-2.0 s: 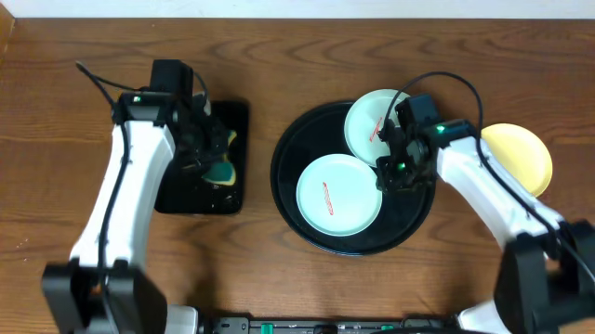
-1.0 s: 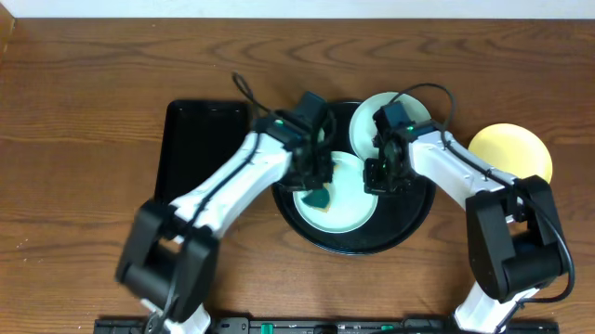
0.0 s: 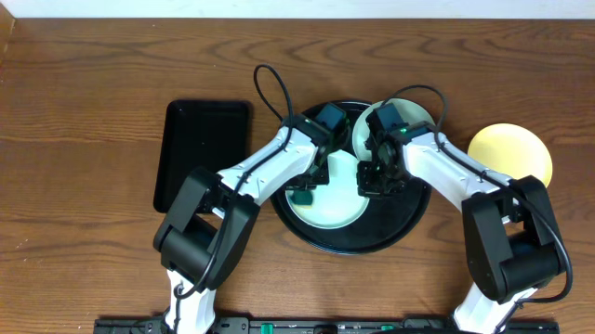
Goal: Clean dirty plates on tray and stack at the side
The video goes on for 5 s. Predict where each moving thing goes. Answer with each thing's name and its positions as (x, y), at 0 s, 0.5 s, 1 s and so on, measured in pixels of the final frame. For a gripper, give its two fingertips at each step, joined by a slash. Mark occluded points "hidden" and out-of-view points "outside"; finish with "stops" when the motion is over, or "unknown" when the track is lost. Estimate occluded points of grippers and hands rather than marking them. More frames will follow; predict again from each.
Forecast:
green and yellow sponge: (305, 183) (344, 180) (337, 190) (310, 177) (333, 177) (340, 184) (309, 184) (313, 178) (345, 184) (342, 189) (305, 177)
mint green plate: (394, 137) (399, 134) (399, 133) (400, 137) (405, 135) (404, 134) (398, 138) (405, 138) (407, 135) (406, 135) (403, 142)
robot's left gripper: (298, 182)/(300, 182) (343, 179)/(345, 179) (335, 191)/(337, 191) (292, 177)/(294, 177) (337, 173)/(339, 173) (360, 186)/(361, 185) (301, 187)/(303, 187) (307, 179)/(309, 179) (356, 185)/(358, 185) (345, 190)/(347, 190) (296, 178)/(297, 178)

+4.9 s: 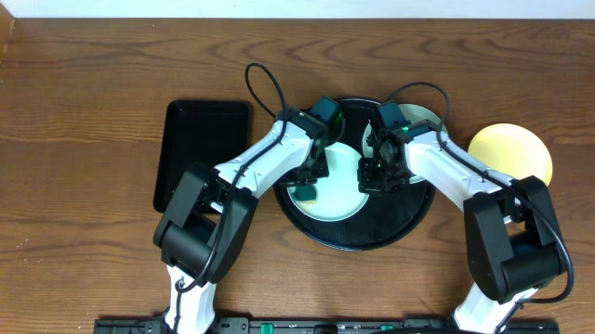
green and yellow sponge: (308, 180) (294, 165) (223, 150) (218, 167) (214, 181) stops
mint green plate: (328, 182) (331, 186) (332, 189) (350, 178) (362, 167) (352, 156) (347, 157) (345, 158) (345, 158) (346, 157) (364, 153)
mint green plate: (403, 143) (399, 136) (394, 132) stops
robot's left gripper: (300, 179)/(302, 179) (290, 162)/(292, 162) (217, 145)/(219, 145) (195, 163)/(219, 157) (185, 151)/(223, 139) stops
robot's right gripper: (369, 191)/(369, 191) (372, 188)/(372, 188) (372, 186)/(372, 186) (387, 166)/(387, 166) (400, 156)/(400, 156) (386, 150)/(386, 150) (378, 152)/(378, 152) (378, 152)/(378, 152) (378, 152)/(378, 152) (378, 152)/(378, 152) (370, 151)/(370, 151)

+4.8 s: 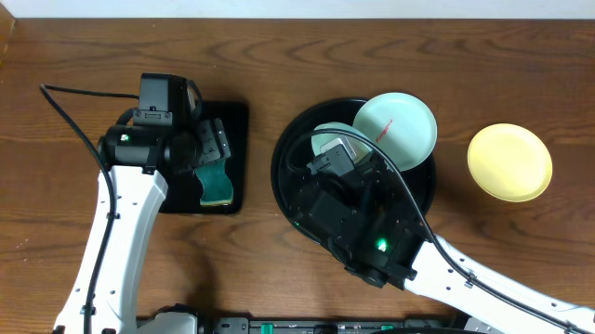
mint green plate: (347, 157) (390, 148) (434, 139) (477, 130) (490, 142) (503, 153) (510, 161) stops
mint green plate: (394, 132) (394, 132) (394, 132) (393, 132) (393, 132) (393, 132) (393, 132) (388, 140) (374, 155) (358, 171) (351, 177)
robot's left gripper: (185, 151)/(224, 139) (185, 151)/(224, 139) (185, 151)/(224, 139) (185, 151)/(224, 139) (185, 151)/(224, 140) (185, 151)/(224, 140) (185, 151)/(224, 140) (185, 151)/(224, 139) (185, 151)/(224, 139) (185, 151)/(224, 139) (195, 179)/(229, 167)
robot's right gripper: (377, 151)/(377, 151) (368, 150)/(368, 150) (393, 156)/(393, 156) (519, 151)/(519, 151) (551, 186)/(558, 196) (492, 136)/(507, 146) (428, 129)/(450, 130) (427, 146)/(427, 146) (421, 159)/(421, 159) (381, 161)/(398, 157) (383, 159)/(405, 153)

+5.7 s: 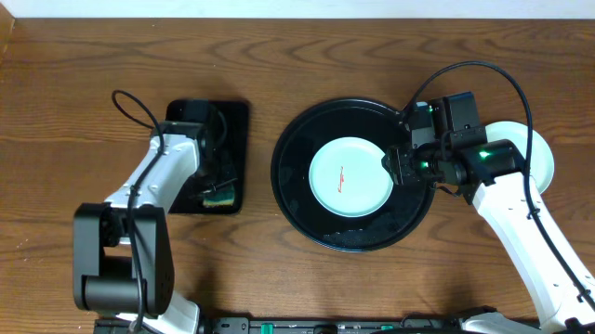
green and yellow sponge: (217, 182) (217, 182) (217, 181) (218, 181) (234, 163) (250, 145) (303, 145) (323, 161) (327, 177) (346, 174) (359, 170)
robot's left gripper: (216, 188)/(225, 184) (198, 165)/(223, 158) (207, 169)/(215, 167) (206, 171)/(229, 165) (218, 184)/(220, 183) (220, 151)/(222, 150) (311, 147)/(314, 147) (353, 176)/(355, 176) (331, 185)/(333, 185) (325, 173)/(327, 172) (376, 184)/(378, 184)
robot's right gripper: (384, 162)/(405, 158) (384, 163)/(405, 158) (385, 167)/(405, 163) (385, 167)/(405, 163) (386, 167)/(405, 164) (394, 170)/(408, 171) (387, 175)/(394, 176) (389, 176)/(389, 176) (388, 178)/(388, 178) stops

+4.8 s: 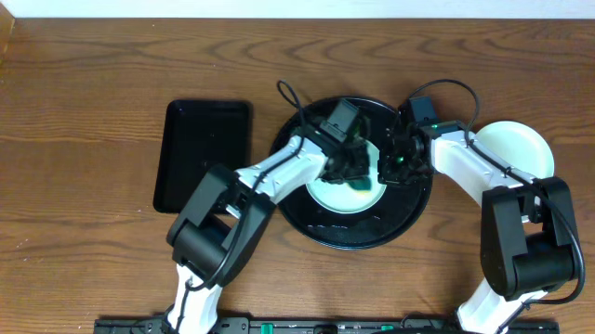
green and yellow sponge: (360, 170) (358, 169) (357, 168) (357, 171) (362, 181) (360, 179) (357, 177) (343, 176) (326, 176) (298, 156) (215, 137)
robot's left gripper: (366, 174)/(368, 174) (350, 187)/(352, 187) (314, 169)/(316, 169) (369, 176)/(372, 176) (349, 188)/(351, 188) (310, 168)/(312, 168) (353, 174)/(355, 174) (368, 189)/(370, 189) (319, 176)/(321, 176) (290, 150)/(293, 150) (206, 135)/(208, 135)
robot's right gripper: (384, 180)/(384, 180) (385, 180)/(385, 180) (384, 180)/(384, 180) (384, 180)/(384, 180) (385, 180)/(385, 180) (383, 181)/(383, 181) (385, 180)/(385, 180) (385, 180)/(385, 180) (385, 180)/(385, 180) (388, 180)/(388, 180) (397, 166)/(397, 166)

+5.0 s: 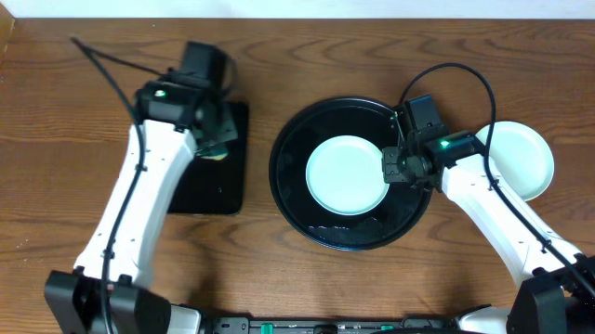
green and yellow sponge: (215, 137) (220, 191) stops
mint green plate: (348, 175) (348, 175) (352, 175) (359, 170) (362, 158) (359, 157) (355, 158) (355, 158) (359, 153) (415, 149) (506, 145)
robot's left gripper: (206, 135)/(208, 135) (202, 162)/(216, 158) (193, 154)/(230, 144) stops
robot's right gripper: (397, 166)/(397, 166) (383, 176)/(391, 176) (387, 172)/(387, 172) (395, 156)/(395, 156) (398, 150)/(398, 150) (384, 153)/(384, 153) (382, 154)/(382, 154) (382, 154)/(382, 154) (384, 151)/(384, 151) (428, 142)/(428, 142) (554, 163)/(554, 163)

